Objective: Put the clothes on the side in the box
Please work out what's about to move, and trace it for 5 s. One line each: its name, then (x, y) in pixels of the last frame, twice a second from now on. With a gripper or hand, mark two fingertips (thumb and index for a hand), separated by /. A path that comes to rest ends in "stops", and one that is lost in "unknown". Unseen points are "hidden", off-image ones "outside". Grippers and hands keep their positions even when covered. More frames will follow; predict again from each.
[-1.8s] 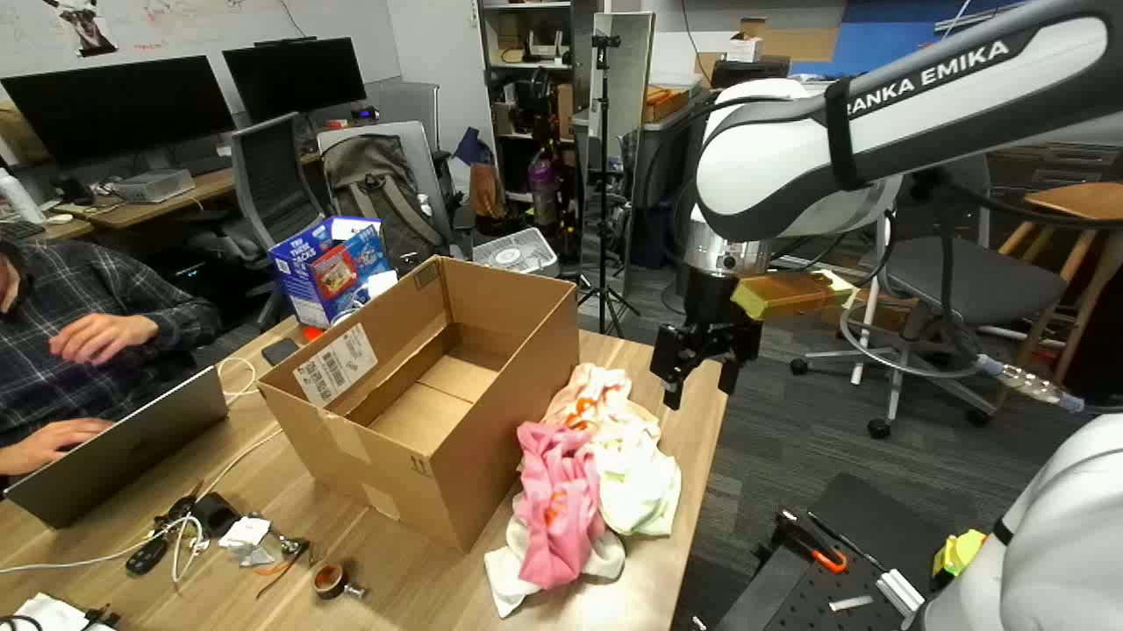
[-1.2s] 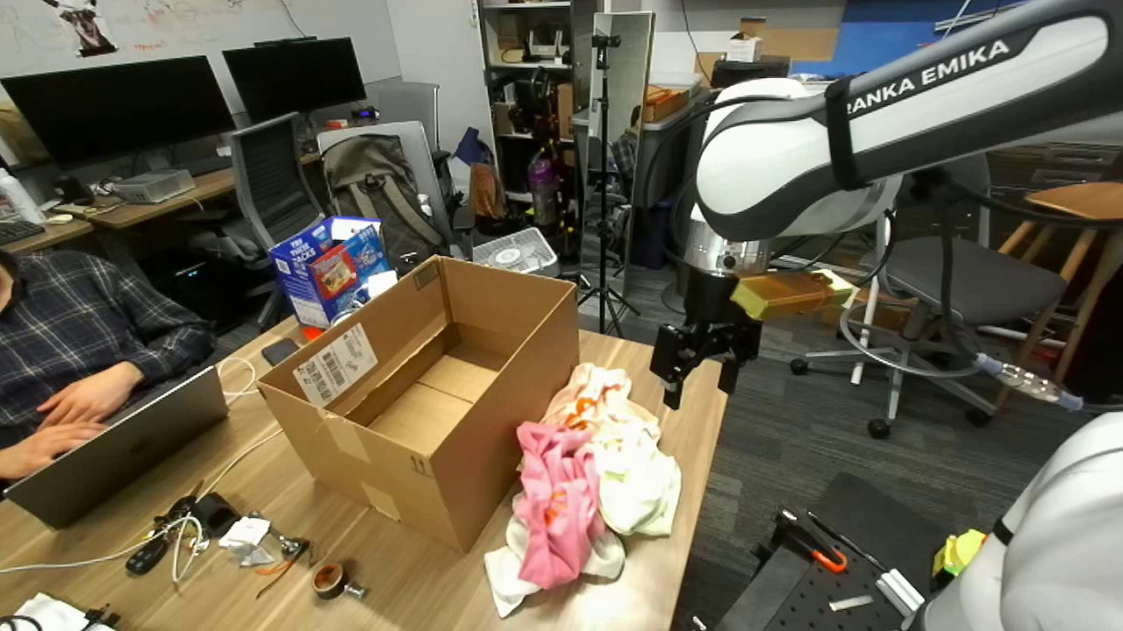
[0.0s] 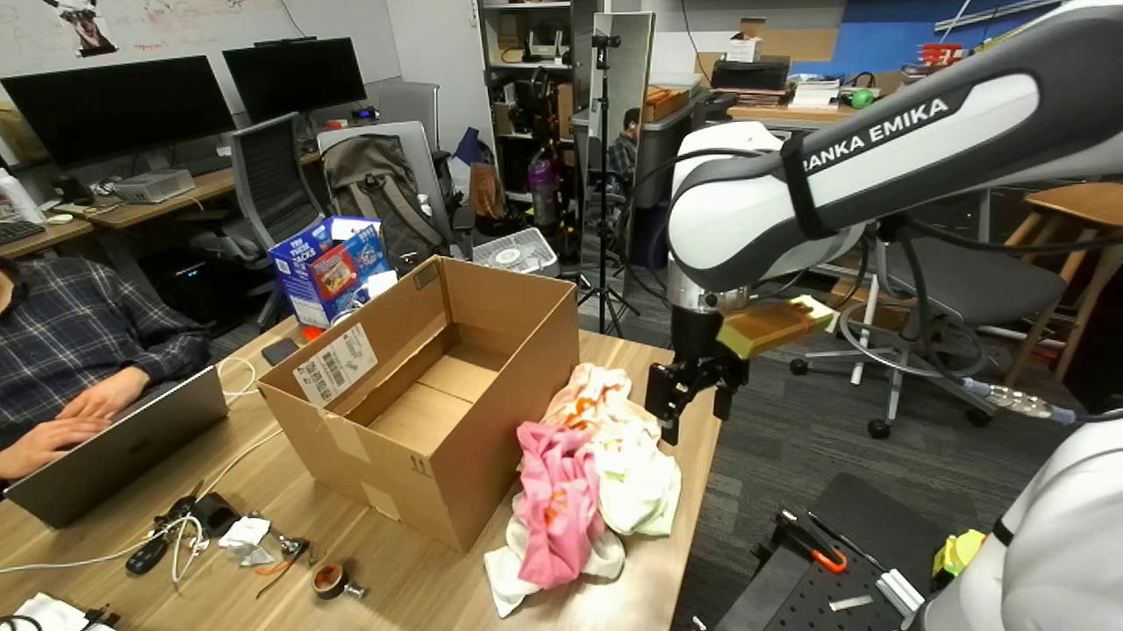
red and yellow toy: (311, 335) (311, 335) (311, 335) (311, 335) (311, 335) (311, 335) (311, 335) (311, 335) (295, 336) (266, 338) (237, 340)
black phone: (281, 352) (281, 352) (281, 352) (281, 352) (281, 352) (281, 352) (281, 352) (238, 338) (220, 331) (248, 338) (275, 344)
hand on the right: (74, 407)/(58, 421) (21, 423)/(4, 440) (15, 428)/(0, 444) (14, 428)/(0, 444) (14, 429)/(0, 445) (180, 379)/(201, 377) (262, 360)/(295, 345) (237, 339)/(237, 348) (216, 322)/(200, 348) (216, 326)/(216, 342) (216, 329)/(233, 337)
gripper: (721, 415)/(674, 438) (706, 438)/(666, 468) (699, 436)/(658, 469) (722, 439)/(676, 474) (727, 446)/(682, 485) (694, 463)/(652, 504) (663, 471)/(627, 514) (628, 486)/(594, 525) (591, 475)/(561, 506) (571, 462)/(548, 493) (575, 444)/(560, 478)

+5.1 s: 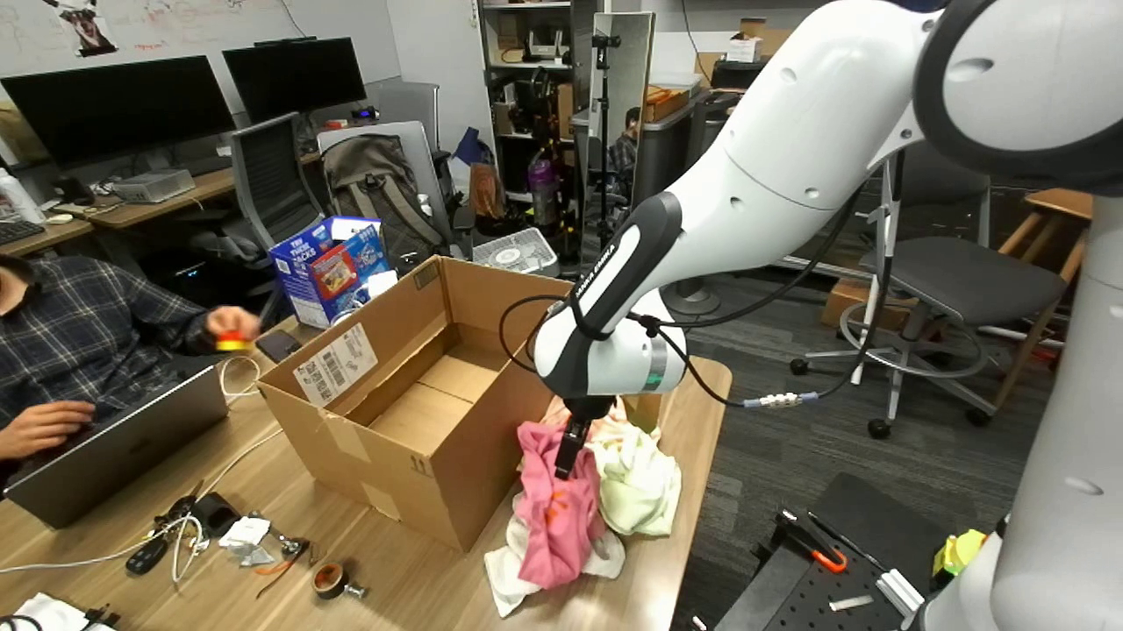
pink cloth: (558, 503) (559, 505) (564, 503) (562, 505) (548, 506) (526, 502) (492, 485) (454, 467) (404, 448) (352, 425) (310, 404)
pale green cloth: (635, 482) (637, 482) (640, 482) (637, 482) (629, 481) (614, 486) (580, 485) (543, 481) (502, 481) (464, 468) (432, 457)
red and yellow toy: (233, 340) (99, 385) (75, 394) (77, 390) (73, 389) (73, 389) (75, 390) (75, 392) (73, 390) (116, 376) (213, 365)
hand on the left: (75, 415)/(93, 407) (59, 404)/(81, 407) (56, 401)/(82, 407) (50, 400)/(79, 402) (52, 401)/(78, 405) (54, 400)/(83, 404) (54, 400)/(86, 402) (57, 400)/(90, 401) (55, 399)/(90, 399) (47, 426)/(83, 424) (36, 450)/(72, 449)
hand on the right: (216, 330)/(235, 337) (103, 375)/(108, 391) (88, 382)/(87, 400) (94, 372)/(84, 395) (85, 376)/(76, 400) (84, 377)/(75, 399) (93, 378)/(86, 398) (94, 378)/(94, 396) (94, 378)/(90, 396) (125, 365)/(128, 382) (204, 358)/(226, 356)
gripper: (576, 442)/(562, 477) (589, 442)/(580, 478) (603, 459)/(596, 485) (591, 473)/(589, 477) (567, 466)/(565, 468) (540, 446)/(539, 448) (507, 421)/(504, 423) (477, 386)/(474, 387) (439, 355)/(435, 356) (393, 315)/(388, 316) (351, 291)/(345, 290)

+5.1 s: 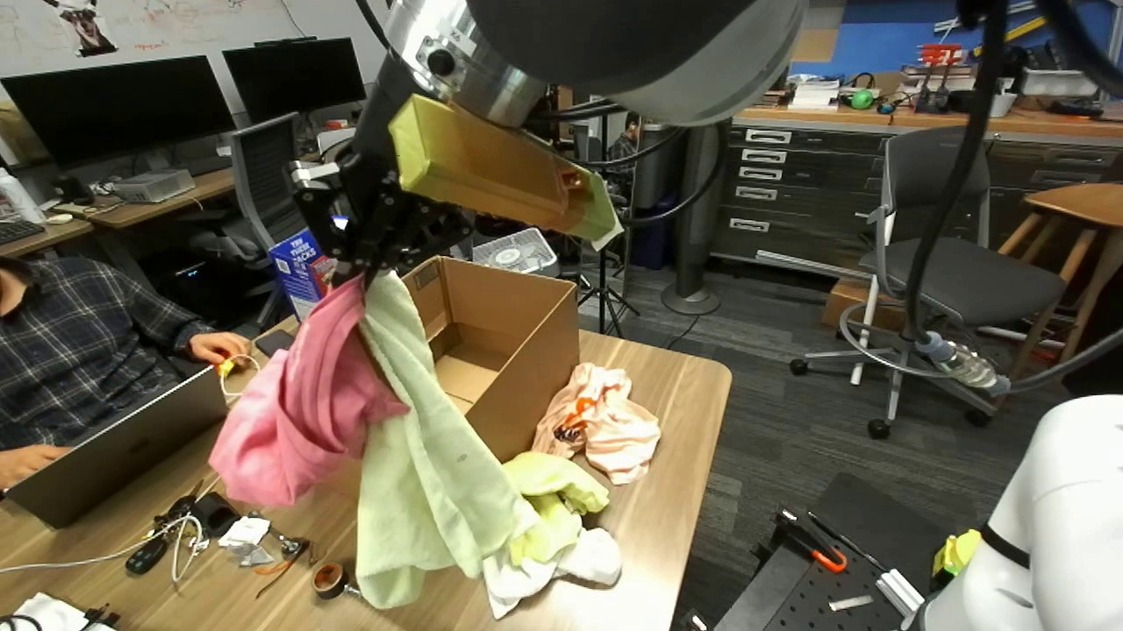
pink cloth: (305, 401) (335, 383) (333, 370) (312, 337) (292, 304) (273, 272) (286, 238) (294, 192) (297, 179) (380, 399) (414, 437)
pale green cloth: (428, 457) (439, 436) (418, 426) (401, 401) (384, 377) (368, 353) (368, 332) (378, 300) (388, 258) (427, 410) (436, 438)
hand on the left: (35, 450)/(70, 450) (45, 445)/(82, 443) (58, 436)/(98, 433) (60, 435)/(99, 431) stops
hand on the right: (218, 359)/(242, 352) (140, 392)/(146, 406) stops
gripper: (351, 290)/(344, 290) (367, 291)/(361, 291) (346, 282)/(341, 281) (313, 274)/(307, 273) (310, 237)/(304, 235) (299, 194)/(294, 192) (303, 170)/(298, 167) (317, 120)/(312, 117) (318, 108)/(314, 105) (334, 122)/(308, 103) (405, 121)/(346, 81)

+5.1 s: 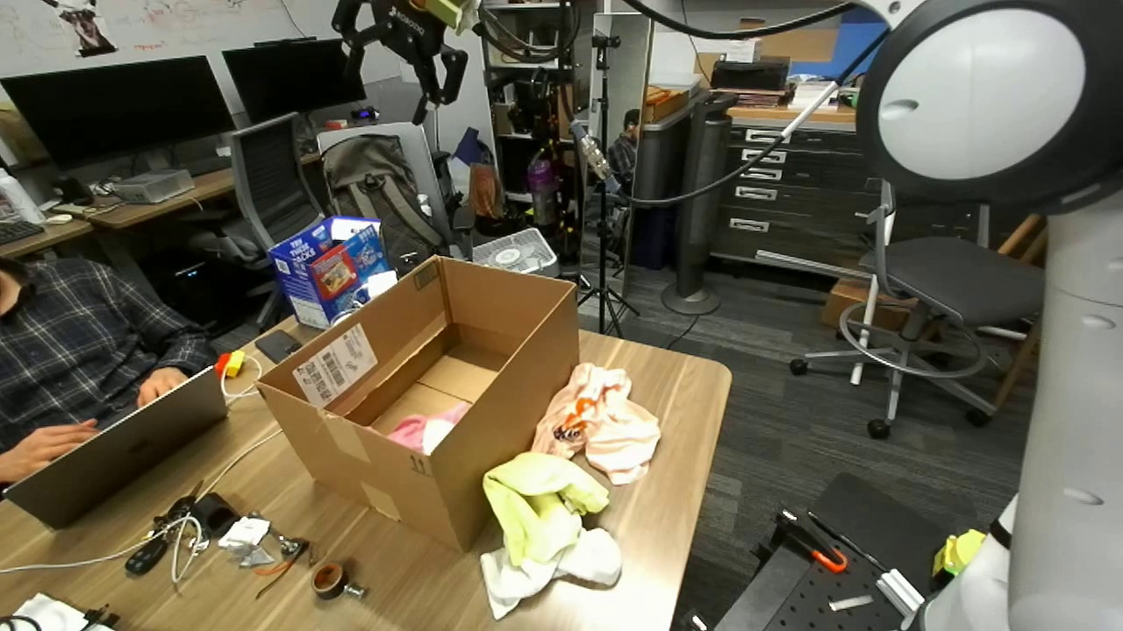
hand on the left: (61, 429)/(96, 422) (60, 431)/(95, 425) (42, 447)/(77, 445) stops
hand on the right: (142, 389)/(146, 403) (17, 317)/(9, 300) (140, 389)/(144, 403) stops
gripper: (416, 121)/(355, 80) (450, 155)/(387, 125) (506, 176)/(440, 155) (596, 212)/(532, 211) (653, 251)/(594, 267) (678, 292)/(625, 315) (699, 313)/(660, 348) (708, 325)/(684, 367) (699, 350)/(685, 391) (675, 391)/(663, 426) (636, 417)/(629, 448)

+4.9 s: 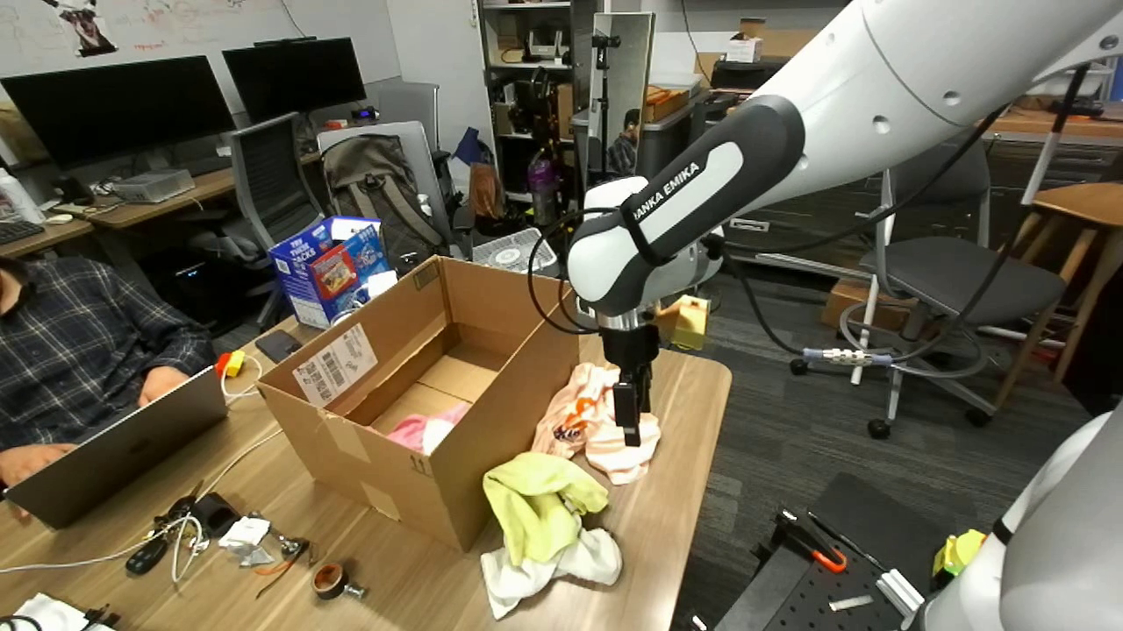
hand on the left: (42, 447)/(77, 445) (61, 429)/(97, 423) (61, 429)/(100, 424) (61, 429)/(99, 424) (61, 429)/(96, 422) (57, 431)/(92, 423) (42, 447)/(79, 443) stops
gripper: (646, 411)/(637, 442) (616, 434)/(613, 463) (607, 460)/(610, 490) (587, 490)/(596, 523) (559, 503)/(572, 540) (544, 487)/(560, 528) (554, 454)/(554, 496) (587, 445)/(586, 491) (605, 497)/(608, 546) (593, 524)/(596, 573) (550, 513)/(547, 559)

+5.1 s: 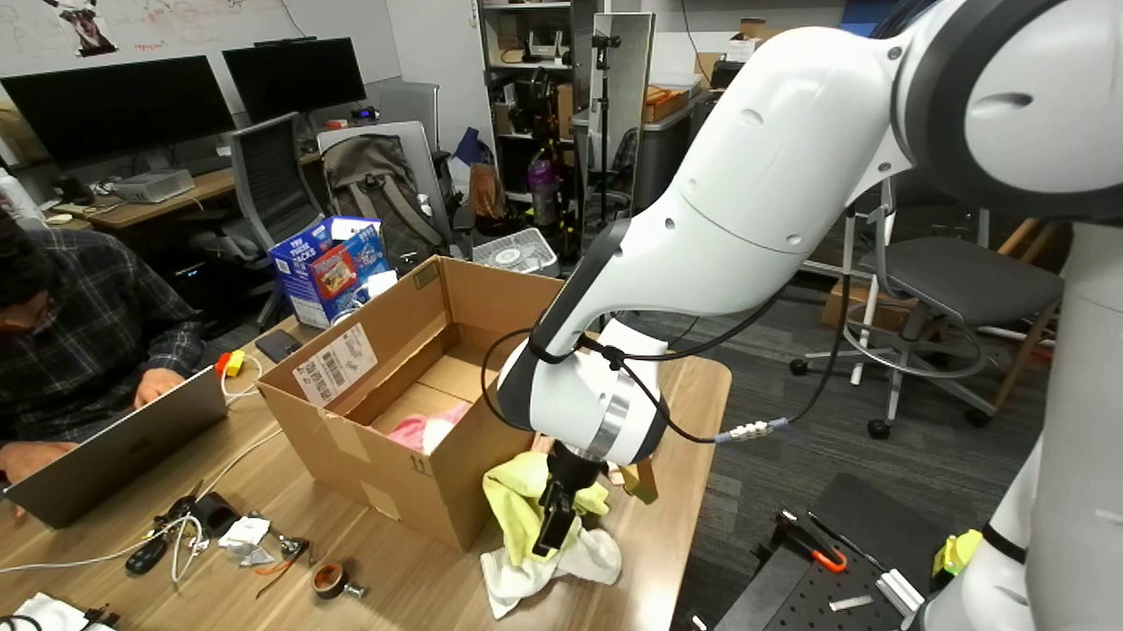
yellow cloth: (542, 505) (542, 505) (542, 505) (542, 505) (542, 505) (544, 502) (552, 497) (556, 494) (554, 488) (550, 481) (541, 467)
white cloth: (549, 561) (549, 561) (549, 561) (549, 561) (549, 561) (549, 561) (549, 558) (550, 555) (549, 549) (545, 543) (535, 531)
hand on the left: (42, 447)/(75, 443) (42, 447)/(76, 443) (42, 445)/(81, 442) (42, 446)/(78, 442) (42, 447)/(76, 443) (50, 451)/(88, 448) (57, 455)/(95, 453) stops
gripper: (546, 509)/(542, 553) (529, 487)/(525, 531) (536, 489)/(534, 533) (533, 491)/(532, 536) (533, 487)/(533, 531) (537, 483)/(537, 527) (548, 480)/(549, 522) (554, 479)/(556, 520) (552, 487)/(552, 505) (550, 489)/(550, 498) (540, 475)/(539, 483)

